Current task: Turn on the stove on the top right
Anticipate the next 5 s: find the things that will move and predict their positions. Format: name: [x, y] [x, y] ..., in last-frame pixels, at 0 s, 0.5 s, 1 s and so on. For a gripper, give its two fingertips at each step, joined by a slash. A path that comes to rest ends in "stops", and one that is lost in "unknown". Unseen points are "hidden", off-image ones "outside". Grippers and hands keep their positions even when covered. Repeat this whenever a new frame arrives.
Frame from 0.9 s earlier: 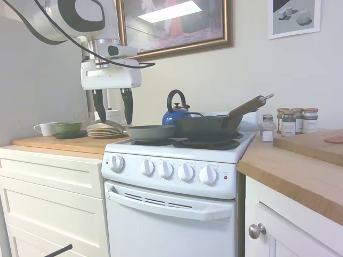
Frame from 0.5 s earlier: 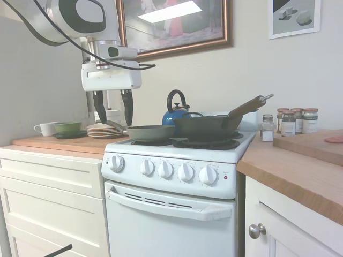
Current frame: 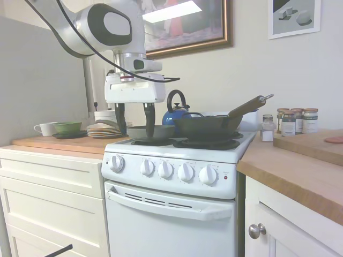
gripper: [146, 136]/[126, 133] [161, 143]/[139, 140] [161, 143]/[143, 140] [160, 144]/[151, 142] [161, 146]/[161, 146] [168, 154]/[168, 154] [174, 160]/[174, 160] [178, 165]/[178, 165] [180, 165]/[180, 165] [183, 166]/[183, 166] [186, 165]/[186, 165]

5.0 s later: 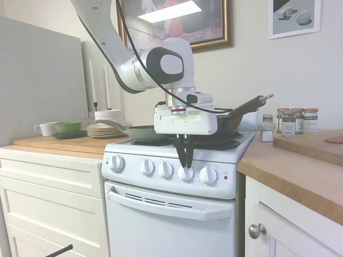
gripper: [186, 165]/[186, 165] [187, 165]/[187, 165] [182, 165]/[182, 165] [180, 167]/[180, 167] [178, 173]/[178, 173] [179, 178]/[179, 178] [179, 179]/[179, 179] [171, 173]/[171, 173] [148, 160]/[148, 160] [141, 153]/[139, 153] [145, 154]/[135, 151]

